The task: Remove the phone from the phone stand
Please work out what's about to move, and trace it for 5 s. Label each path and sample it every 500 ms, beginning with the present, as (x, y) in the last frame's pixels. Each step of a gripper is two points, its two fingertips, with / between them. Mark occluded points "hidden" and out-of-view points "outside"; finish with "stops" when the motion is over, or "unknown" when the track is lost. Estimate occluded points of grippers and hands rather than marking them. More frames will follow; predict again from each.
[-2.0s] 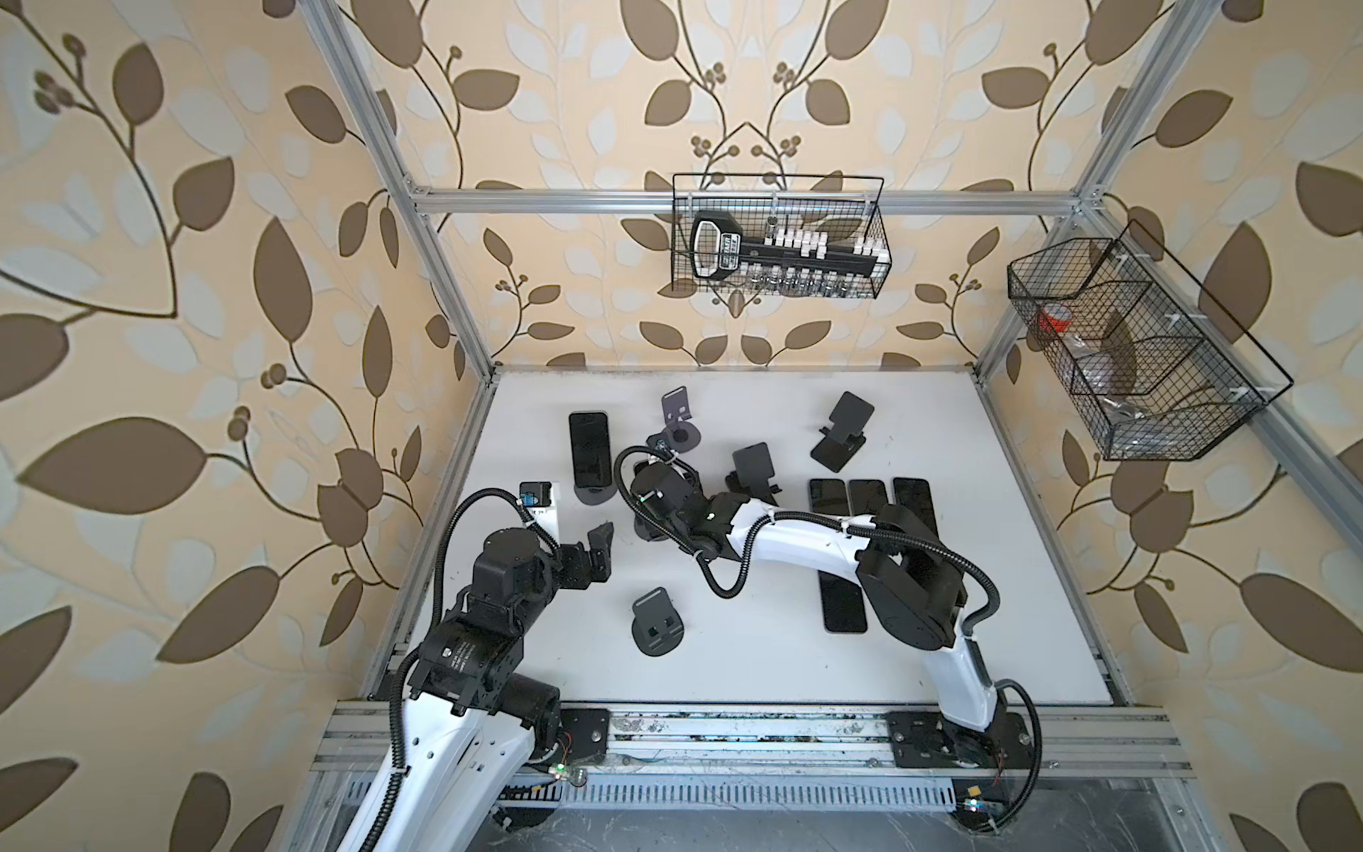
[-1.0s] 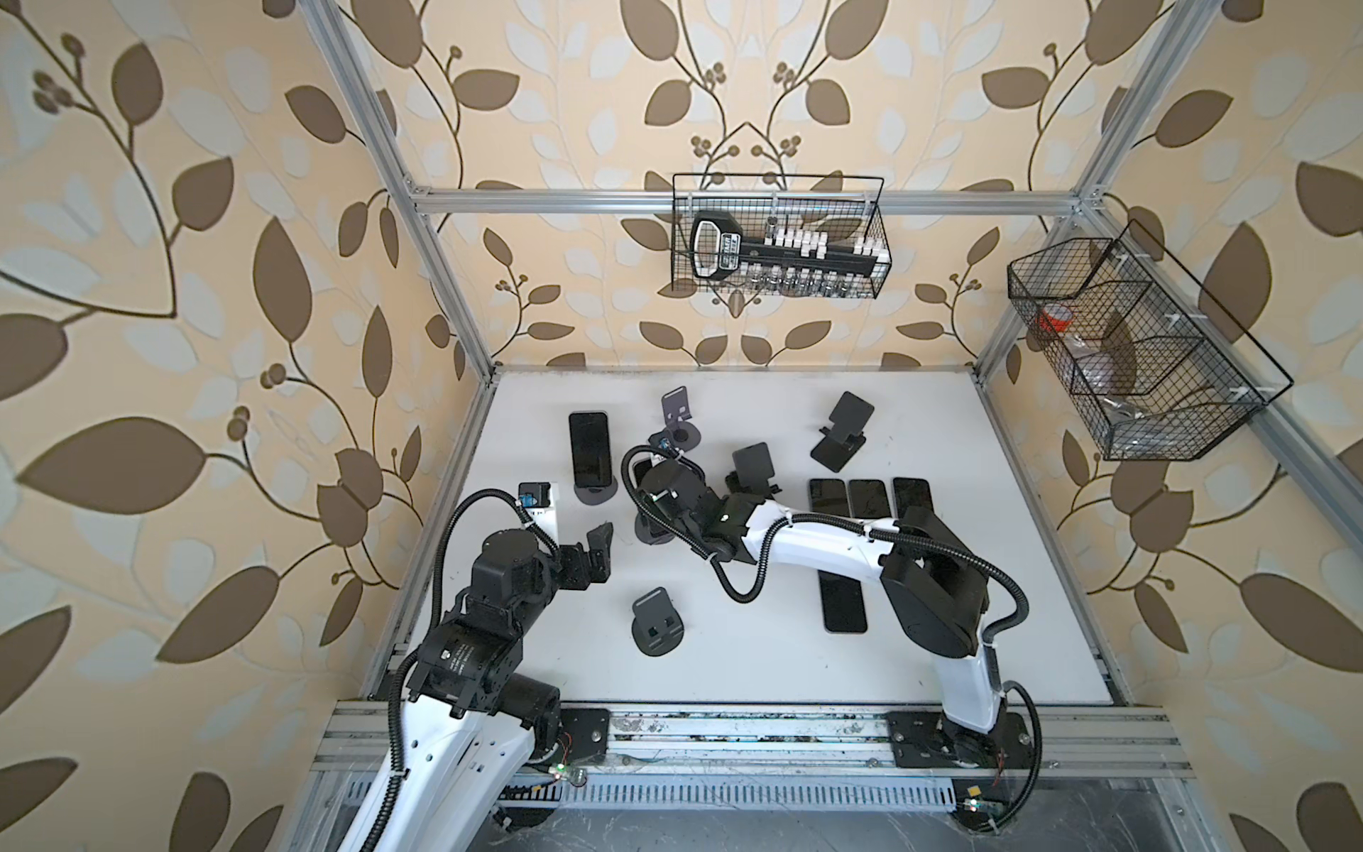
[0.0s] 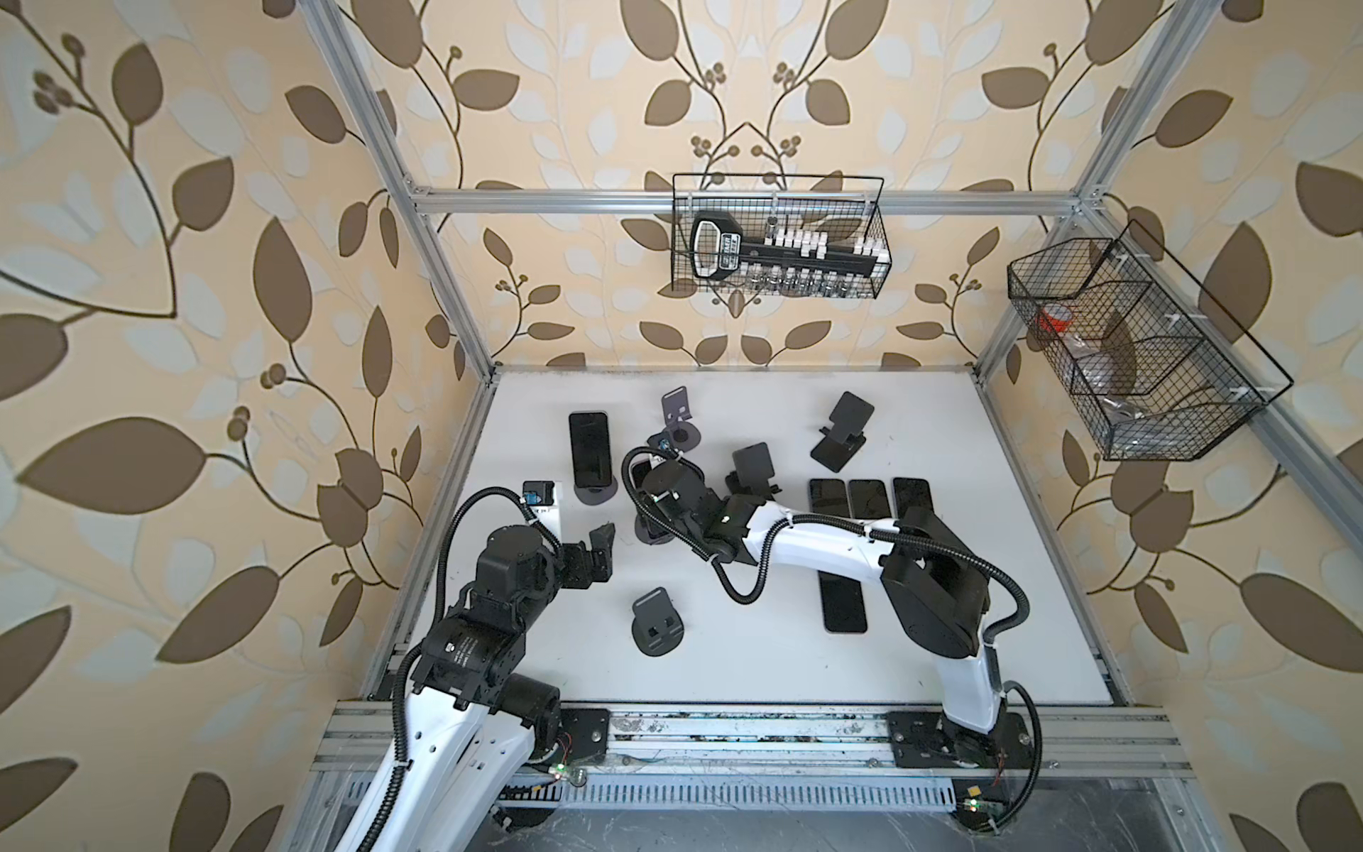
black smartphone: (654, 496) (654, 496) (658, 494) (661, 491) (667, 488) (685, 490) (705, 493) (738, 506) (786, 524) (831, 536) (861, 548)
robot's left gripper: (554, 528)/(612, 528) (555, 528)/(613, 529) (556, 528)/(613, 529) (556, 529)/(614, 529) (561, 529)/(617, 530) (561, 528)/(618, 530) (566, 529)/(621, 530) (590, 529)/(641, 530) (633, 516)/(679, 522) (700, 531)/(741, 551) (733, 530)/(771, 559)
robot's right gripper: (637, 492)/(673, 479) (635, 489)/(671, 476) (641, 494)/(677, 480) (643, 485)/(680, 472) (649, 482)/(685, 469) (667, 481)/(703, 469) (687, 483)/(724, 472) (716, 496)/(753, 485) (762, 509)/(800, 499) (821, 526)/(862, 521) (838, 534)/(879, 530)

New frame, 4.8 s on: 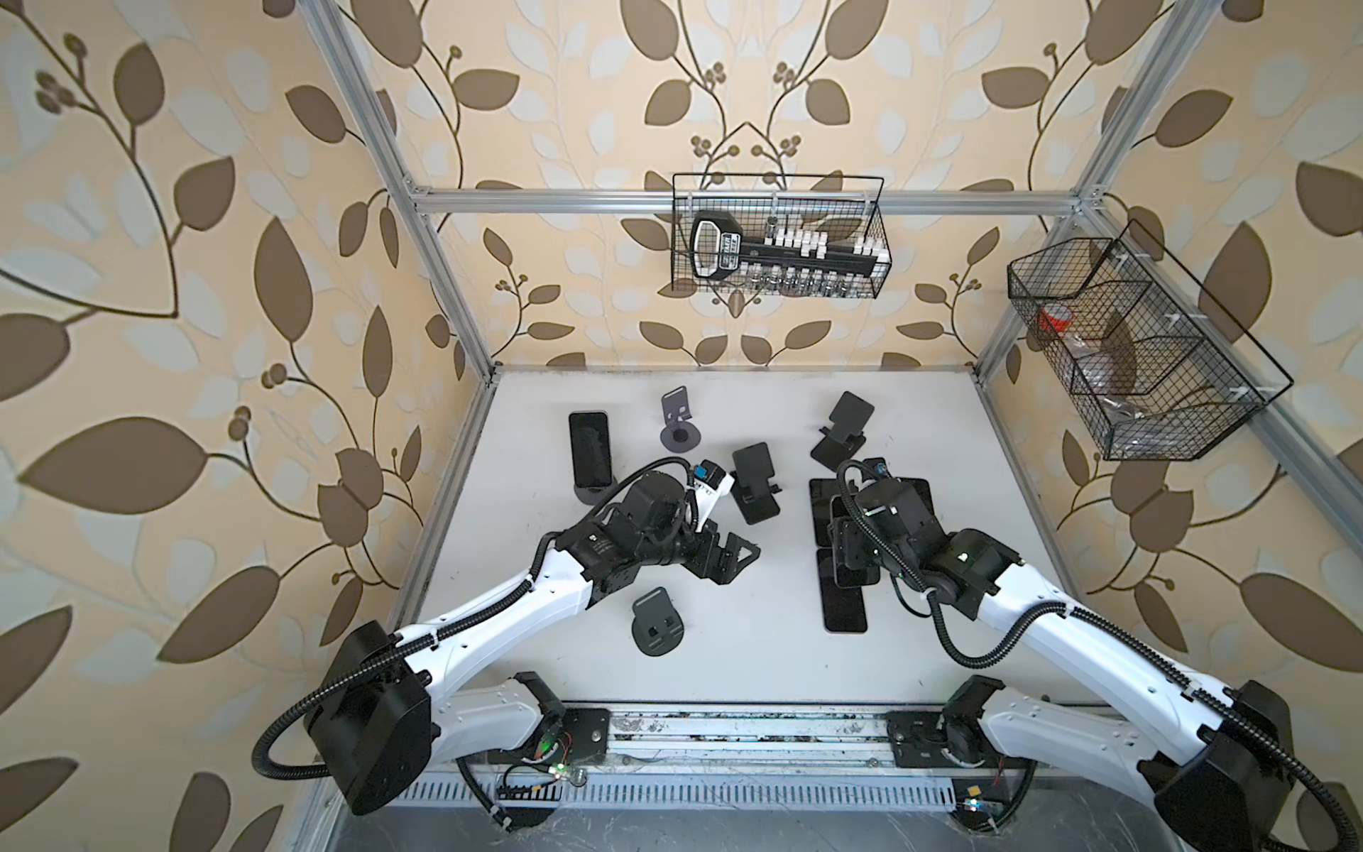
black smartphone: (854, 541) (873, 558) (881, 570) (882, 578) (886, 579) stops
robot's left gripper: (718, 529)/(758, 553) (748, 541)/(784, 573) (752, 541)/(787, 576) (747, 541)/(782, 579) (745, 536)/(779, 577) (745, 535)/(779, 576) (745, 535)/(779, 576) (742, 536)/(777, 576) (735, 526)/(772, 566) (693, 498)/(742, 531) (634, 490)/(693, 516)
robot's right gripper: (832, 530)/(872, 526) (852, 538)/(892, 538) (858, 554)/(899, 558) (859, 567)/(899, 569) (853, 544)/(892, 544) (867, 572)/(908, 572) (862, 577)/(905, 577) (863, 577)/(908, 578) (866, 566)/(910, 568) (837, 502)/(880, 499) (737, 465)/(779, 451)

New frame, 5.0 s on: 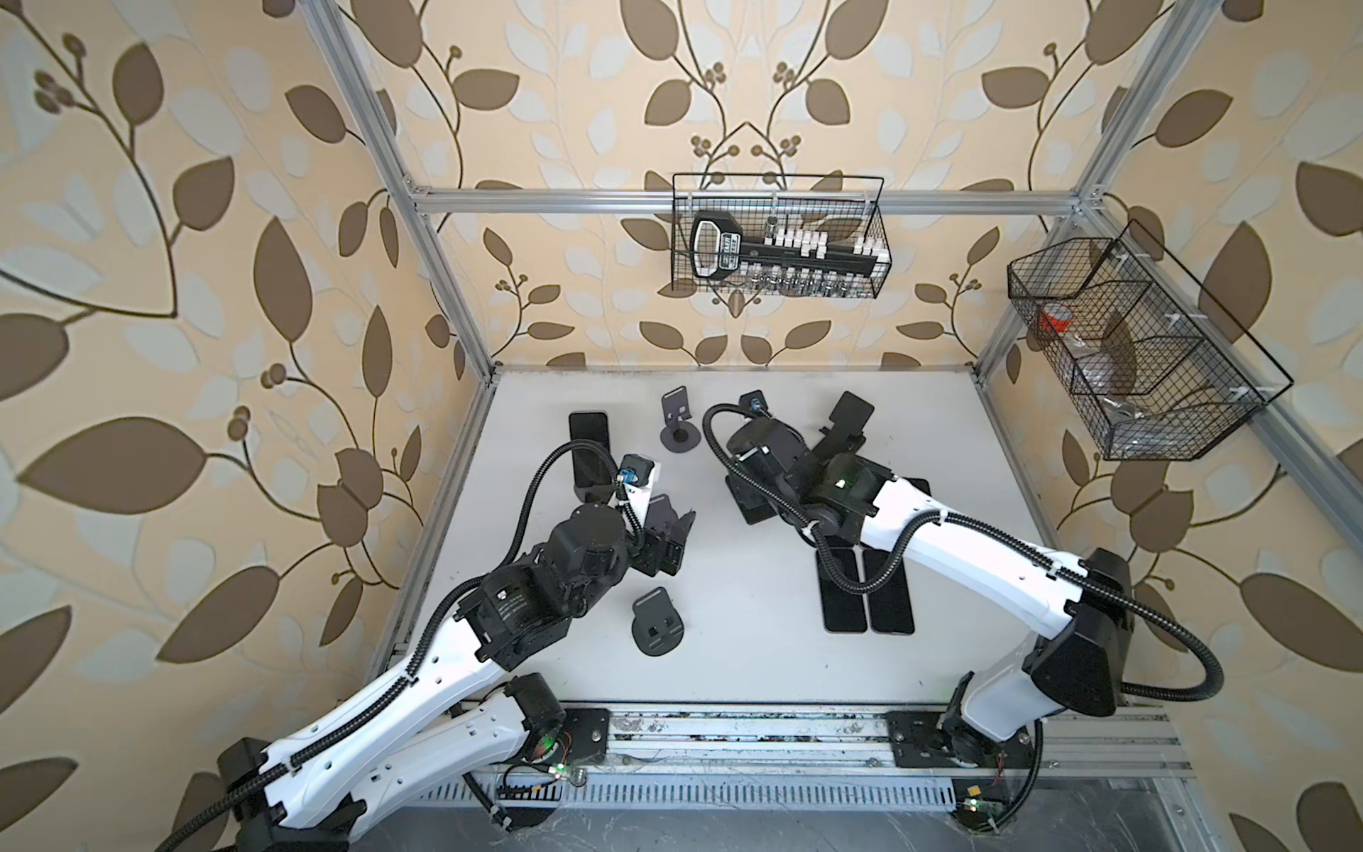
robot's left gripper: (634, 490)/(693, 516) (570, 507)/(635, 525) (520, 532)/(589, 540) (512, 531)/(582, 536) (516, 527)/(586, 532) (525, 509)/(595, 517) (527, 480)/(591, 477) (546, 453)/(604, 448) (545, 449)/(597, 443) (560, 451)/(609, 446) (568, 443)/(616, 439)
robot's right gripper: (738, 465)/(779, 451) (648, 454)/(688, 436) (586, 461)/(627, 441) (568, 469)/(608, 449) (559, 471)/(599, 450) (605, 456)/(645, 439) (651, 441)/(693, 425) (689, 445)/(730, 428) (710, 461)/(748, 442) (705, 477)/(741, 456) (715, 471)/(752, 453)

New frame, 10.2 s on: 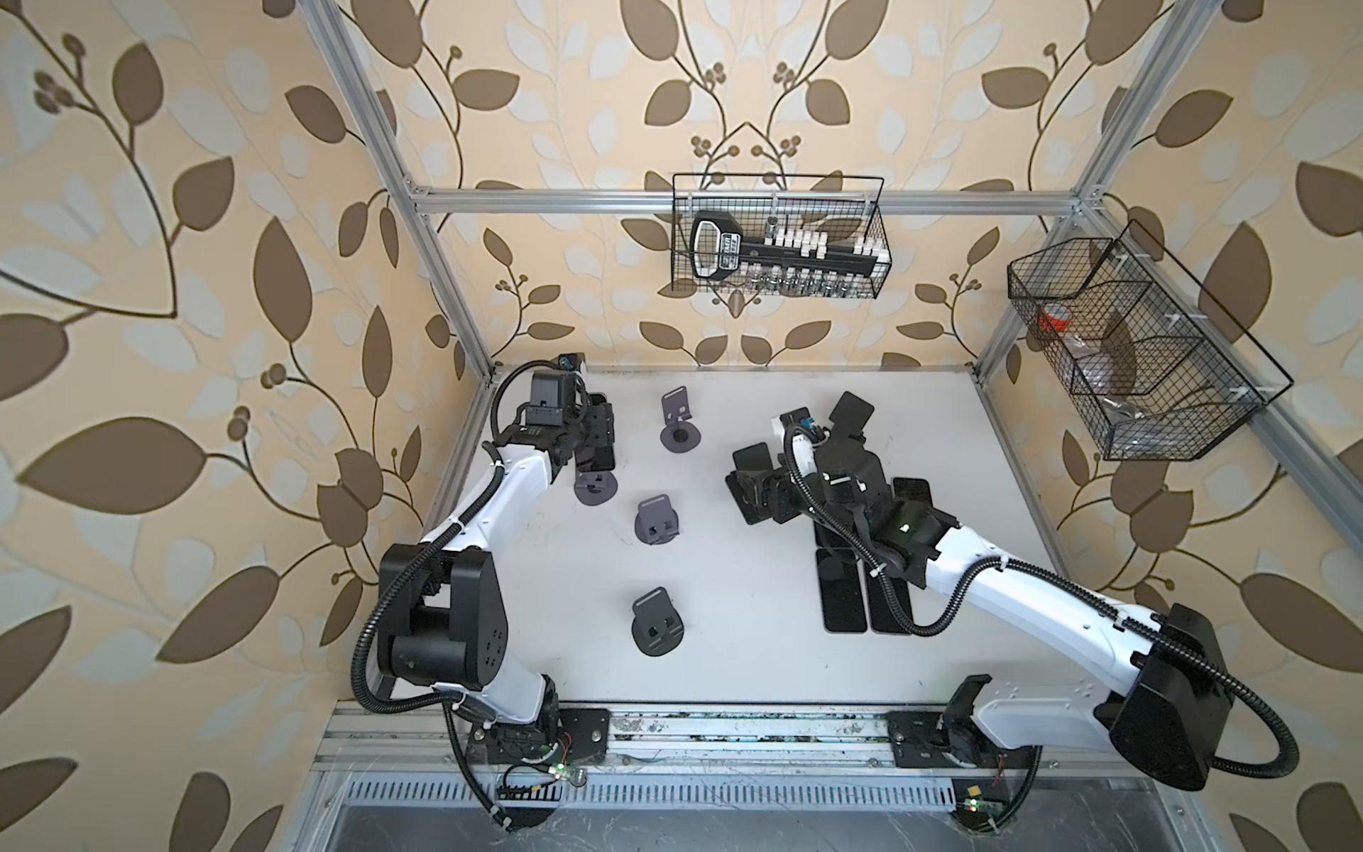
black smartphone: (592, 432) (592, 432) (592, 429) (602, 437) (615, 447) (636, 460) (679, 508) (734, 558) (769, 585) (779, 593) (794, 590)
robot's left gripper: (572, 419)/(610, 417) (573, 420)/(611, 418) (571, 416)/(610, 414) (578, 414)/(616, 410) (588, 428)/(628, 426) (616, 442)/(657, 442) (660, 479)/(701, 481) (722, 538)/(763, 541) (753, 567)/(792, 566) (759, 579)/(798, 577) (778, 572)/(817, 569)
robot's right gripper: (739, 476)/(777, 459) (740, 475)/(778, 458) (742, 476)/(780, 460) (745, 476)/(782, 461) (752, 493)/(789, 480) (774, 516)/(811, 507) (795, 534)/(832, 526) (826, 537)/(865, 532) (837, 538)/(878, 535) stops

